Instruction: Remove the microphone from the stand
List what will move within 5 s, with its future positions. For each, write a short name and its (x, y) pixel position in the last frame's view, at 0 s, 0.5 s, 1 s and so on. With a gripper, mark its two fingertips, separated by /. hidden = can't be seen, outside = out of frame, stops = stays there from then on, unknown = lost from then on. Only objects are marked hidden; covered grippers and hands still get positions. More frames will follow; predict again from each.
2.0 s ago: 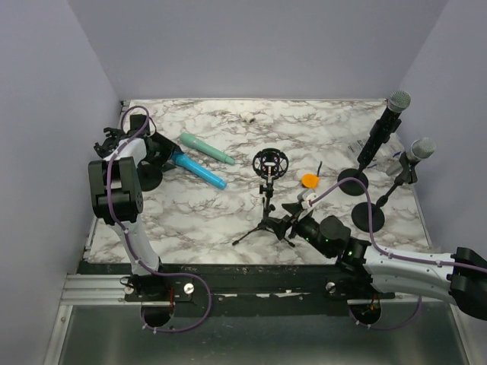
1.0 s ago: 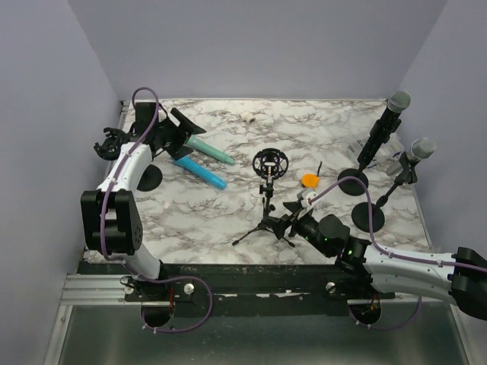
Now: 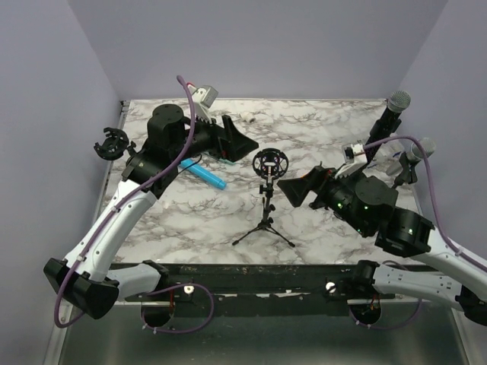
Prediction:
robot's left gripper: (238, 136)/(257, 143) (240, 136)/(261, 147) (243, 138)/(263, 150) (243, 138)/(264, 150) (244, 138)/(264, 150) (244, 139)/(265, 151) (245, 139)/(265, 151) (247, 141)/(267, 153) (236, 174)/(257, 189) (260, 210)/(278, 221) (264, 200)/(273, 204)
robot's right gripper: (280, 180)/(303, 177) (269, 182)/(292, 181) (268, 180)/(285, 182) (267, 183)/(282, 185) (266, 184)/(279, 186) (262, 182)/(273, 184) (265, 186)/(274, 187) (267, 186)/(282, 186) (286, 190)/(304, 188) (301, 196)/(319, 193) (292, 221)/(310, 223)

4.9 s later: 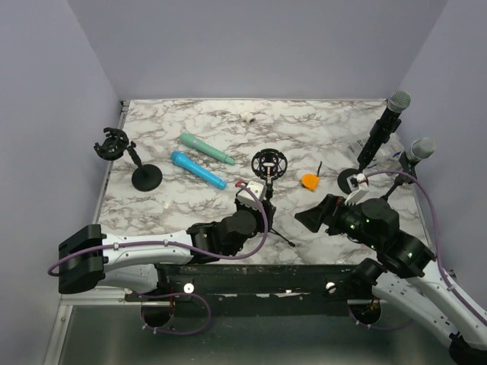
robot's left gripper: (262, 202)/(274, 207) (265, 201)/(266, 202) (268, 207)/(268, 208) (258, 202)/(267, 219) (243, 204)/(257, 223) (243, 203)/(257, 220) (243, 201)/(257, 219) (239, 202)/(252, 221) (232, 202)/(244, 222) (234, 202)/(247, 223) (235, 203)/(248, 223)
robot's right gripper: (296, 214)/(314, 215) (285, 226)/(302, 230) (271, 228)/(284, 233) (269, 217)/(277, 222) (266, 214)/(269, 217) (264, 212)/(264, 213) (264, 212)/(263, 211) (263, 209)/(264, 207) (266, 211)/(274, 208) (262, 207)/(264, 212) (262, 207)/(263, 210)

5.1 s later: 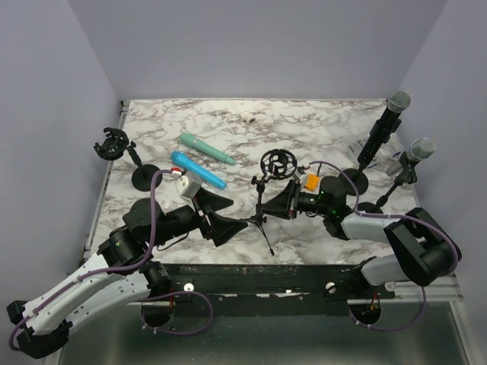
robot's left gripper: (235, 203)/(248, 223) (236, 204)/(249, 224) (236, 203)/(249, 224) (235, 204)/(248, 225) (236, 204)/(249, 225) (236, 204)/(249, 225) (237, 204)/(250, 225) (236, 203)/(250, 223) (234, 197)/(253, 211) (238, 194)/(257, 207) (244, 177)/(269, 185)
robot's right gripper: (262, 207)/(263, 210) (262, 206)/(262, 206) (265, 203)/(266, 201) (267, 207)/(274, 206) (267, 203)/(269, 209) (267, 200)/(268, 202) (267, 199)/(268, 199) (262, 201)/(264, 199) (265, 200)/(268, 198) (264, 204)/(274, 203) (269, 208)/(279, 209)

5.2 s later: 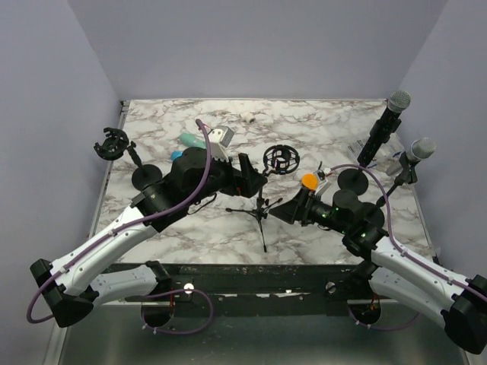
black tripod stand with shock mount: (267, 192) (267, 192) (267, 195) (266, 201) (266, 202) (266, 202) (267, 193) (269, 165) (270, 142) stops
robot's left gripper: (243, 173)/(266, 178) (247, 171)/(264, 174) (249, 188)/(263, 190) (245, 181)/(266, 187) (235, 178)/(258, 186) (196, 142)/(227, 155) (182, 151)/(213, 162) (183, 152)/(212, 163) (199, 158)/(228, 172) (183, 152)/(214, 162) (191, 152)/(221, 162)
robot's right gripper: (270, 210)/(280, 211) (270, 212)/(280, 213) (270, 212)/(280, 213) (270, 213)/(281, 215) (268, 214)/(280, 211) (254, 232)/(268, 225) (265, 223)/(266, 223) (272, 182)/(272, 182) (257, 166)/(269, 166) (277, 166)/(298, 166) (295, 153)/(320, 154)

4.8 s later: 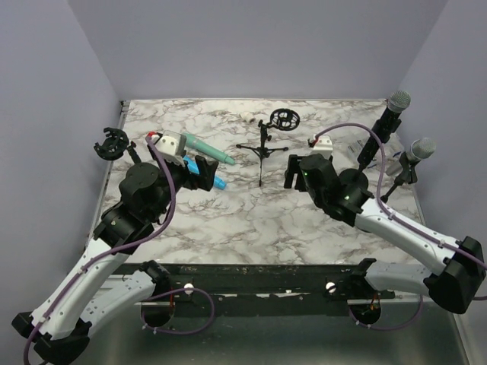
black microphone with silver grille: (383, 127) (383, 127) (383, 127) (381, 128) (377, 129) (351, 146) (298, 161) (285, 163) stops
black round-base microphone stand: (363, 162) (363, 162) (363, 162) (362, 162) (361, 163) (333, 177) (287, 189) (279, 191) stops
orange tape measure: hidden (310, 181) (310, 181) (310, 181) (310, 181) (306, 180) (299, 179) stops
robot's left gripper: (187, 151)/(217, 161) (190, 151)/(220, 161) (191, 152)/(221, 162) (192, 152)/(221, 162) (192, 152)/(221, 162) (195, 153)/(223, 163) (196, 153)/(225, 163) (198, 153)/(226, 164) (220, 157)/(243, 171) (255, 143)/(286, 150) (271, 144)/(301, 152)
robot's right gripper: (287, 172)/(310, 172) (320, 119)/(350, 126) (365, 109)/(394, 120) (381, 109)/(402, 118) (376, 114)/(389, 118) (346, 131)/(359, 133) (287, 146)/(301, 146) (263, 151)/(290, 149) (282, 150)/(311, 146) (310, 164)/(339, 165) (311, 175)/(336, 178)

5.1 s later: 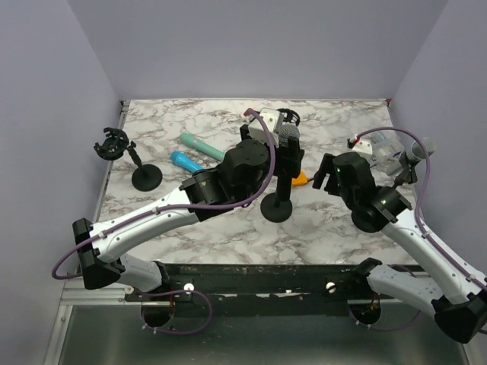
black microphone with silver grille: (285, 162) (282, 162) (260, 164) (255, 172) (257, 172) (258, 175) (254, 179) (253, 179) (252, 180) (251, 181) (248, 175)
black round-base microphone stand: (279, 191) (275, 191) (254, 189) (257, 199) (258, 200) (261, 202) (264, 203) (265, 205) (267, 211) (268, 218) (268, 208)
robot's left gripper: (273, 142)/(302, 150) (283, 145)/(295, 151) (264, 150)/(273, 158) (259, 159)/(267, 167) (261, 158)/(269, 165) (264, 163)/(270, 173) (265, 173)/(266, 184) (261, 169)/(262, 179) (261, 169)/(261, 179) (261, 171)/(261, 181) (245, 151)/(250, 160)
robot's right gripper: (316, 175)/(339, 180) (298, 176)/(317, 180) (277, 191)/(282, 191) (272, 184)/(274, 186) (271, 183)/(274, 185) (269, 179)/(275, 168) (271, 198)/(266, 174) (269, 194)/(262, 171) (267, 190)/(259, 173) (264, 185)/(261, 179) (264, 181)/(262, 170)

